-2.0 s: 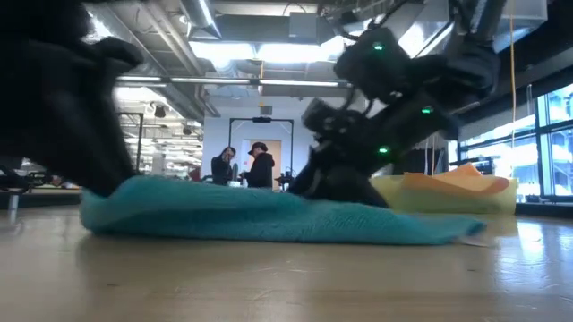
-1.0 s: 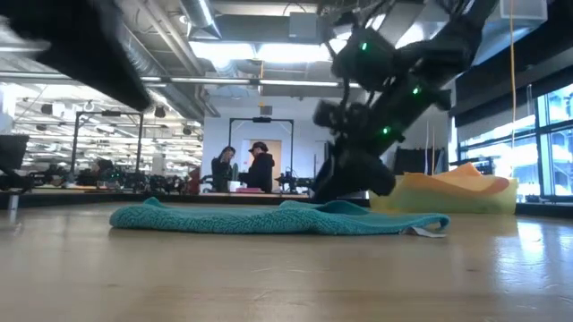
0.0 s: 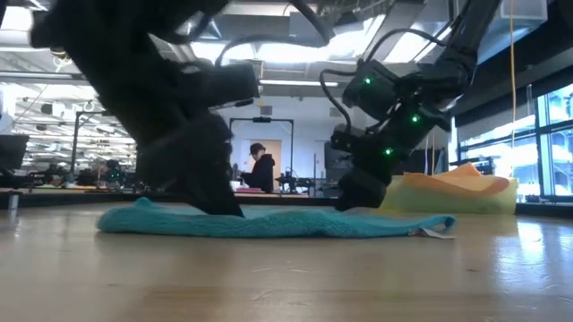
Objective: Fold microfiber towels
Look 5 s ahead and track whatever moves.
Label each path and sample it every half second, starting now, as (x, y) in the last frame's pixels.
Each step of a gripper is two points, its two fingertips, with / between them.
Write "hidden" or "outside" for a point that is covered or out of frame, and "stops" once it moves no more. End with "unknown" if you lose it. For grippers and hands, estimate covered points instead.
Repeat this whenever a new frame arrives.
teal microfiber towel: (270, 221) (252, 224) (252, 224) (252, 224) (252, 224) (252, 224) (252, 224) (248, 224) (246, 224) (240, 221) (236, 212)
robot's left gripper: (235, 226)/(238, 231) (202, 195)/(202, 199) (156, 188)/(149, 191) (164, 194)/(146, 197) (171, 200)/(154, 201) (167, 214)/(150, 217) (156, 230)/(139, 234) (158, 221)/(142, 226) (149, 210)/(146, 211) (151, 181)/(151, 181) (102, 170)/(102, 170)
robot's right gripper: (337, 211)/(343, 201) (336, 186)/(338, 179) (466, 212)/(422, 210) (486, 220)/(431, 205) (499, 229)/(441, 213) (500, 229)/(442, 214) (499, 227)/(441, 213) (496, 227)/(439, 212) (464, 240)/(416, 222) (456, 248)/(412, 229) (424, 237)/(422, 235)

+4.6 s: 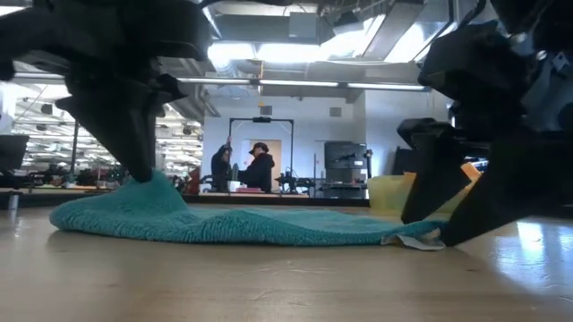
teal microfiber towel: (238, 221) (236, 210) (233, 199) (238, 200) (240, 208) (240, 210) (243, 211) (247, 212) (282, 216) (300, 216) (293, 218)
robot's left gripper: (146, 181)/(146, 181) (95, 166)/(95, 166) (122, 137)/(122, 137) (141, 172)/(141, 172) (152, 181)/(153, 188) (137, 168)/(141, 178) (135, 163)/(136, 174) (148, 213)/(149, 222) (173, 210)/(178, 210) (227, 158)/(235, 162) (223, 196)/(228, 205)
robot's right gripper: (443, 244)/(405, 225) (434, 237)/(431, 235) (361, 169)/(361, 168) (347, 188)/(346, 187) (351, 201)/(346, 198) (353, 207)/(353, 198) (352, 190)/(349, 183) (343, 204)/(336, 197) (377, 222)/(367, 211) (406, 144)/(379, 151) (324, 160)/(303, 144)

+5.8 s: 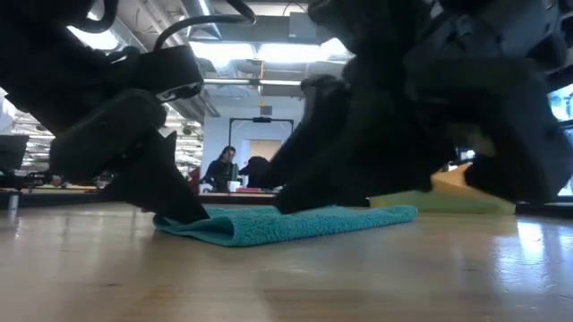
teal microfiber towel: (282, 223) (282, 223) (276, 224) (273, 207) (273, 205) (273, 203) (288, 199) (321, 185) (373, 151) (400, 192) (393, 201)
robot's left gripper: (201, 221)/(205, 226) (207, 217)/(211, 221) (191, 213)/(189, 221) (155, 125)/(132, 132) (195, 199)/(172, 231) (198, 211)/(187, 242) (192, 197)/(189, 216) (237, 172)/(236, 172) (287, 74)/(287, 74) (315, 146)/(315, 146) (314, 160)/(314, 160)
robot's right gripper: (281, 211)/(265, 188) (237, 252)/(234, 221) (250, 261)/(249, 258) (257, 167)/(257, 165) (255, 155)/(255, 154) (242, 137)/(241, 136) (301, 130)/(300, 129) (380, 160)/(379, 159) (477, 43)/(475, 43) (447, 140)/(446, 139) (422, 176)/(421, 175)

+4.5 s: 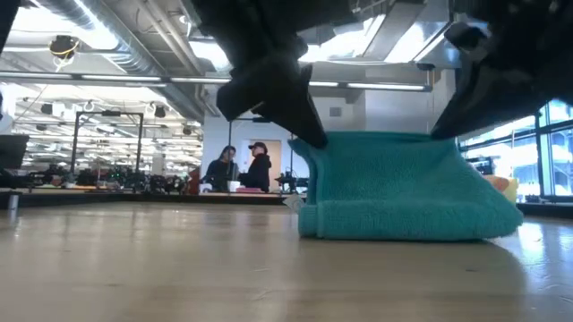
teal microfiber towel: (400, 192) (393, 201) (388, 209) (405, 214) (410, 216) (416, 218) (396, 220) (389, 219) (384, 217) (376, 215) (366, 214)
robot's left gripper: (315, 146)/(315, 146) (314, 160)/(314, 160) (309, 174)/(309, 174) (313, 183)/(313, 186) (347, 152)/(351, 158) (373, 209)/(378, 218) (370, 215)/(375, 224) (313, 127)/(315, 133) (248, 76)/(248, 82) stops
robot's right gripper: (447, 140)/(446, 139) (422, 176)/(421, 175) (409, 190)/(409, 189) (418, 201)/(416, 199) (415, 177)/(408, 161) (465, 198)/(445, 195) (469, 188)/(449, 186) (436, 209)/(411, 201) (408, 230)/(383, 207) (403, 265)/(383, 242) (371, 253)/(370, 253)

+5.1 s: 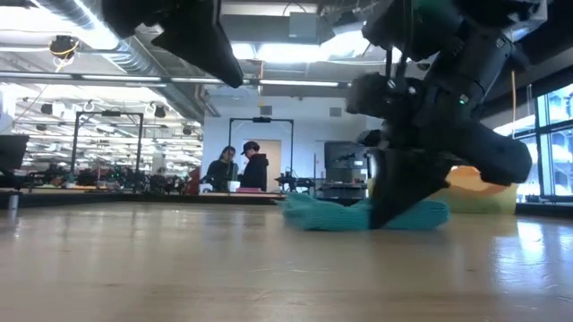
teal microfiber towel: (364, 214) (426, 153) (449, 172) (450, 167) (445, 174) (442, 179) stops
robot's left gripper: (241, 79)/(240, 84) (222, 83)/(221, 90) (223, 84)/(222, 90) (224, 84)/(223, 91) (225, 84)/(224, 90) (226, 84)/(224, 90) (226, 84)/(225, 90) (228, 85)/(227, 91) (227, 84)/(226, 91) (229, 84)/(228, 90) (209, 60)/(209, 60)
robot's right gripper: (375, 240)/(374, 239) (414, 120)/(414, 120) (436, 145)/(435, 145) (435, 152)/(435, 152) (429, 167)/(429, 166) (426, 162)/(426, 156) (422, 173)/(426, 174) (422, 187)/(424, 187) (433, 165)/(436, 163) (447, 182)/(450, 179) (415, 122)/(418, 124)

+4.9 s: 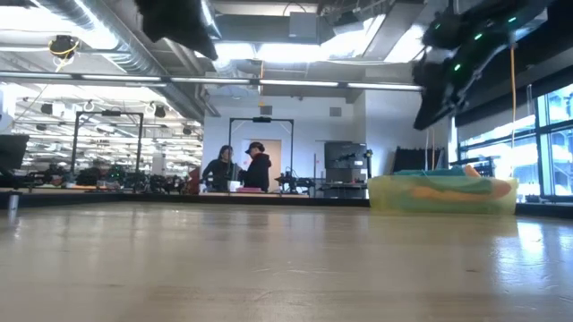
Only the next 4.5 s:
robot's left gripper: (218, 56)/(219, 58) (210, 66)/(210, 66) (193, 65)/(193, 65) (170, 79)/(170, 79) (168, 55)/(168, 55) (150, 55)/(150, 55) (148, 76)/(148, 76) stops
robot's right gripper: (415, 132)/(419, 133) (431, 88)/(429, 94) (446, 92)/(446, 92) (459, 75)/(459, 75) (451, 77)/(450, 78) (453, 82)/(453, 83) (454, 92)/(452, 93) stops

